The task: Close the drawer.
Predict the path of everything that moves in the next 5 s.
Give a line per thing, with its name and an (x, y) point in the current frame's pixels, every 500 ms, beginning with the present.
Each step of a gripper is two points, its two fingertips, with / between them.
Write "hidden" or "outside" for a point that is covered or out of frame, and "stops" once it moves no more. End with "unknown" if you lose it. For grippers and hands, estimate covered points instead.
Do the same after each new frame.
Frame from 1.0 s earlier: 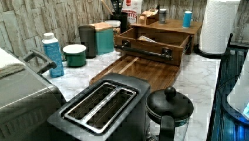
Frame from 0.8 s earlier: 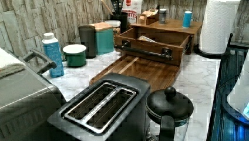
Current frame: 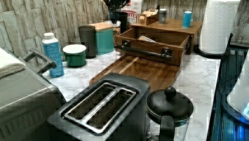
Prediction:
wooden drawer with black bar handle: (153, 44) (153, 44) (153, 44) (153, 44) (153, 44) (154, 43) (157, 41) (162, 37) (163, 36) stops
robot gripper: (115, 24)/(113, 23) (128, 40)/(126, 39) (130, 53)/(128, 51) (132, 61)/(130, 60) (135, 62)/(133, 61) (140, 57)/(138, 56) (144, 54)/(142, 53) (151, 47)/(149, 46) (154, 45)/(152, 44) stops

